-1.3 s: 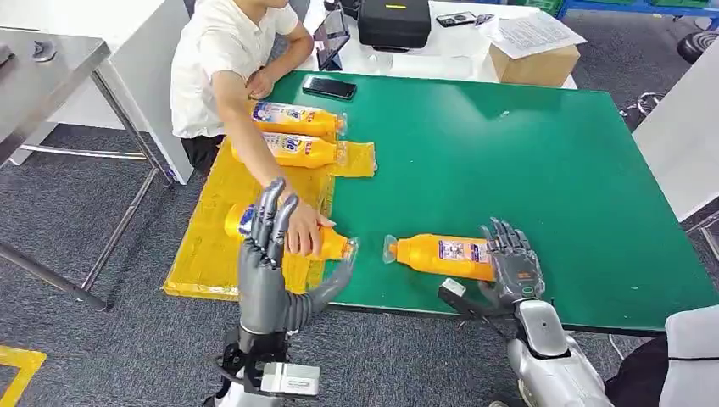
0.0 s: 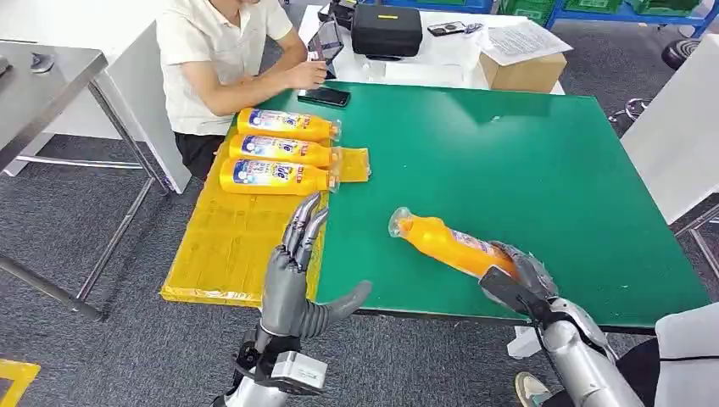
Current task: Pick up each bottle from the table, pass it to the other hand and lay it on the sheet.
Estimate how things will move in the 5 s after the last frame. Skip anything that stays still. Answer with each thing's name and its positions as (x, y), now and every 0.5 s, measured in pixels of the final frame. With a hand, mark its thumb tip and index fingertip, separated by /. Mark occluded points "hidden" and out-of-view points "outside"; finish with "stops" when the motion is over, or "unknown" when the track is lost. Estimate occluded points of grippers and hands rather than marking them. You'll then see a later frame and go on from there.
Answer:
orange detergent bottle: (458, 248) (430, 266) (402, 271) (372, 278) (349, 282) (338, 280) (321, 272) (308, 261) (309, 253) (310, 248) (315, 251)
left robot hand: (368, 283)/(327, 210) (360, 291)/(323, 226) (354, 306)/(324, 252) (359, 307)/(327, 242) (363, 307)/(330, 237) (365, 303)/(333, 240) (357, 288)/(329, 239) (339, 274)/(319, 235) (315, 270)/(309, 229) (297, 268)/(301, 224) (299, 272)/(307, 220)
right robot hand: (483, 283)/(493, 243) (449, 307)/(462, 260) (412, 314)/(431, 263) (393, 319)/(406, 267) (375, 322)/(384, 268) (361, 322)/(366, 268) (345, 317)/(352, 264) (349, 307)/(363, 253) (380, 294)/(412, 238) (407, 282)/(455, 223) (417, 270)/(476, 214)
seated person's left hand (as seen in image): (319, 63)/(327, 70) (330, 78)/(339, 85) (337, 87)/(347, 93) stops

